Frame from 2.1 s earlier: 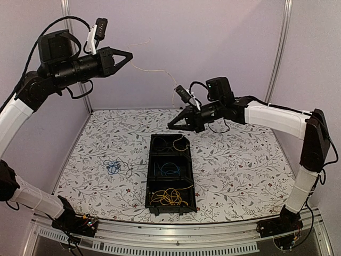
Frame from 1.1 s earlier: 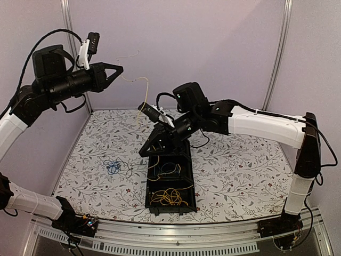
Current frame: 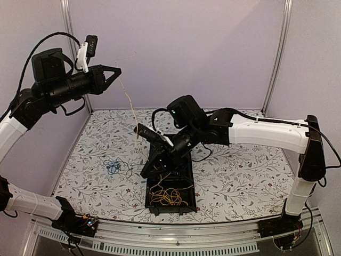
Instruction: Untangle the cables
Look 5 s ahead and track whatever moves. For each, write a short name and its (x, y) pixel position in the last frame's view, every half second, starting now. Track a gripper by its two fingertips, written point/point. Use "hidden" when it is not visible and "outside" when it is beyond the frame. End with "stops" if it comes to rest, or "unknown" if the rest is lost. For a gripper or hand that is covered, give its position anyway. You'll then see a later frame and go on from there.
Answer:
yellow cable: (144, 141) (148, 141) (146, 132) (147, 149) (156, 162) (164, 167) (168, 172) (174, 181) (170, 193) (170, 199) (170, 199)
robot's left gripper: (120, 71)/(120, 71) (127, 88)/(127, 88) (122, 76)/(122, 76) (121, 80)/(121, 80) (132, 107)/(132, 107) (141, 117)/(141, 117) (139, 117)/(139, 117) (163, 160)/(163, 160) (155, 200)/(155, 200) (167, 192)/(167, 192) (167, 193)/(167, 193)
robot's right gripper: (143, 175)/(143, 175) (148, 177)/(148, 177) (134, 165)/(134, 165) (139, 181)/(139, 181) (163, 185)/(162, 179) (182, 185)/(179, 174) (193, 180)/(191, 169) (212, 157)/(215, 149) (212, 156)/(214, 149) (211, 157)/(213, 149) (205, 190)/(200, 180)

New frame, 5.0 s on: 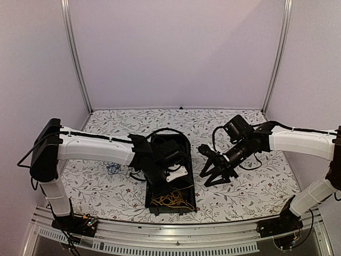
yellow cable: (170, 199) (169, 195) (168, 192) (171, 188) (169, 191) (164, 197) (164, 194) stops
black cable: (123, 167) (123, 167) (123, 167) (123, 167) (123, 167) (123, 167) (123, 167) (123, 167) (119, 152) (114, 124) (118, 113)
blue cable: (113, 167) (113, 167) (113, 167) (113, 167) (113, 167) (113, 167) (113, 167) (113, 167) (112, 158) (111, 140) (119, 137)
robot's left gripper: (167, 193)/(167, 193) (161, 186)/(164, 190) (152, 172)/(156, 176) (145, 167)/(150, 171) (142, 163)/(147, 167) (130, 158)/(138, 161) (117, 162)/(125, 161) (121, 165)/(127, 163) (127, 151)/(127, 151) (107, 73)/(107, 73) (115, 84)/(115, 84)
robot's right gripper: (206, 185)/(201, 176) (195, 209)/(188, 197) (193, 193)/(190, 183) (189, 185)/(189, 174) (185, 178)/(185, 178) (175, 194)/(175, 194) (176, 196)/(176, 192) (179, 187)/(178, 180) (181, 188)/(180, 180) (169, 137)/(170, 127) (140, 111)/(145, 96)

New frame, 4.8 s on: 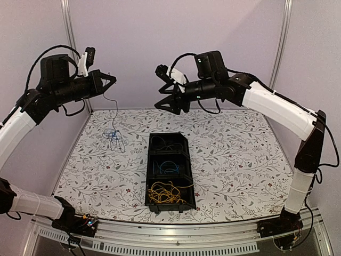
black cable: (113, 114) (123, 113) (95, 89) (104, 89) (113, 89) (131, 96) (155, 101) (164, 116) (166, 129) (166, 140) (167, 145)
blue cable: (112, 137) (127, 138) (109, 127) (118, 149) (127, 172) stops
robot's left gripper: (115, 79)/(115, 79) (115, 83)/(115, 83) (90, 7)/(90, 7) (99, 12)/(99, 12) (103, 25)/(103, 25) (128, 44)/(128, 44) (157, 63)/(157, 63) (168, 84)/(168, 84) (174, 108)/(174, 108) (173, 133)/(173, 133) (168, 146)/(170, 146)
robot's right gripper: (155, 107)/(159, 93) (126, 122)/(131, 109) (124, 134)/(124, 133) (127, 148)/(128, 136) (126, 143)/(123, 128) (165, 158)/(166, 146) (213, 146)/(218, 134) (220, 141)/(226, 131) (220, 143)/(225, 133) (219, 147)/(224, 137) (219, 148)/(224, 139)

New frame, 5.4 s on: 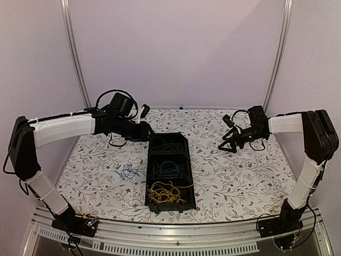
blue cable: (127, 172) (127, 172) (127, 172) (129, 171) (134, 168) (137, 166) (139, 149) (140, 131) (143, 125) (151, 134) (159, 142)
robot's left gripper: (151, 138)/(156, 138) (125, 168)/(133, 168) (107, 173)/(116, 172) (112, 173)/(121, 173) (122, 168)/(130, 167) (120, 162)/(126, 159) (132, 164)/(132, 163) (132, 123)/(132, 123) (143, 106)/(143, 106) (160, 115)/(160, 115) (163, 123)/(163, 123)
robot's right gripper: (219, 148)/(223, 139) (219, 148)/(223, 139) (218, 149)/(222, 140) (218, 151)/(222, 143) (218, 151)/(221, 143) (218, 151)/(221, 143) (218, 151)/(221, 144) (204, 141)/(206, 129) (174, 121)/(175, 105) (165, 125)/(165, 120) (169, 117)/(169, 117)

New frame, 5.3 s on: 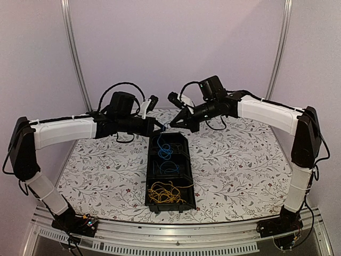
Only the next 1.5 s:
blue cable: (165, 147) (165, 155) (164, 162) (163, 167)
robot's left gripper: (164, 129)/(164, 129) (163, 153)/(163, 153) (162, 156)/(164, 156) (136, 125)/(146, 128)
robot's right gripper: (171, 125)/(171, 125) (173, 148)/(173, 148) (186, 158)/(187, 150) (230, 109)/(239, 102)

